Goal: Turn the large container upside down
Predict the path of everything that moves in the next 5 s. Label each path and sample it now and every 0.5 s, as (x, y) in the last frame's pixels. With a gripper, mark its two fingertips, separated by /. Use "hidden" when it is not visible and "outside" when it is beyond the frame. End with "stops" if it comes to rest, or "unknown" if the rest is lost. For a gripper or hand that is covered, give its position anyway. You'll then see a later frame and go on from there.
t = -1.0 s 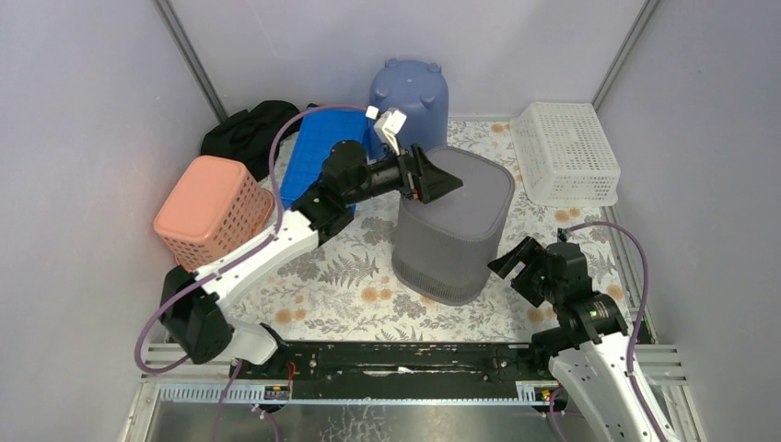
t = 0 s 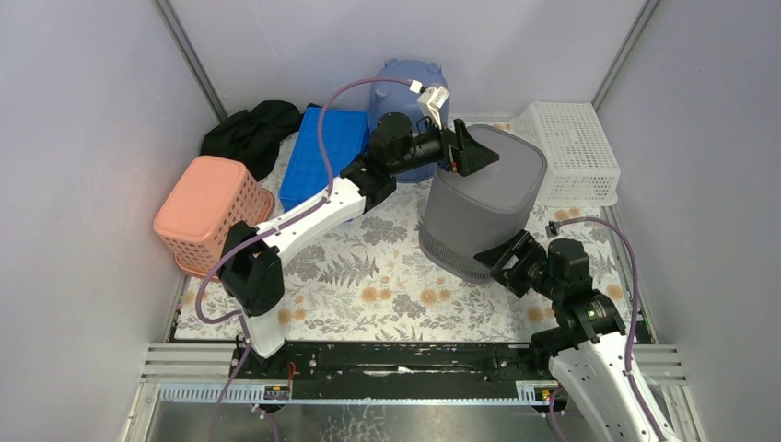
large gray bin: (482, 201) (483, 194) (489, 179) (491, 166) (490, 152) (491, 136) (489, 120) (484, 106) stops
blue round bucket: (408, 120) (408, 120) (408, 120) (407, 119) (405, 117) (401, 112) (396, 110) stops
robot's left gripper: (469, 142)/(490, 148) (468, 137)/(490, 142) (463, 131)/(485, 135) (460, 126)/(482, 129) (439, 146)/(463, 145) (414, 169)/(440, 166) (400, 178)/(426, 173) (385, 177)/(412, 173) (357, 176)/(386, 171) (332, 186)/(362, 180) (299, 194)/(333, 191)
robot's right gripper: (476, 256)/(490, 272) (470, 243)/(481, 263) (475, 219)/(490, 240) (487, 209)/(500, 233) (482, 199)/(494, 222) (477, 187)/(486, 210) (471, 174)/(478, 197) (469, 156)/(476, 179) (467, 149)/(477, 172) (475, 147)/(490, 168) (497, 182)/(523, 194)

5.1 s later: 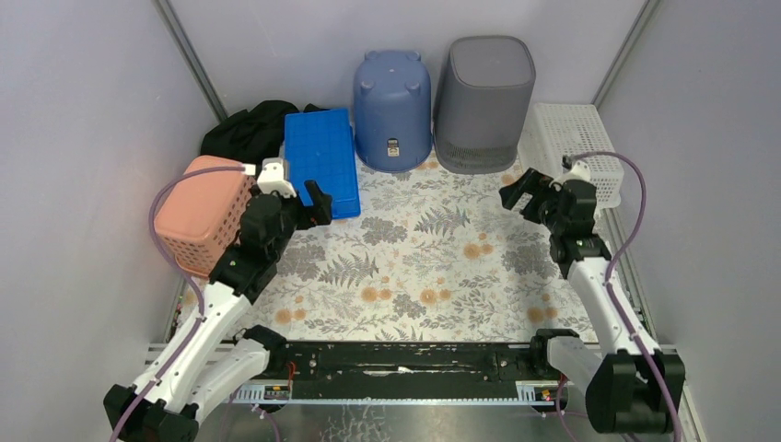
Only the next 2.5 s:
robot's left gripper: (293, 197)/(327, 194) (283, 210)/(319, 210) (283, 214)/(317, 213) (277, 213)/(310, 211) (268, 211)/(299, 206) (268, 211)/(300, 205)
robot's right gripper: (502, 189)/(529, 200) (525, 221)/(556, 233) (528, 228)/(559, 241) (529, 222)/(561, 234) (522, 221)/(553, 229) (515, 213)/(547, 219)

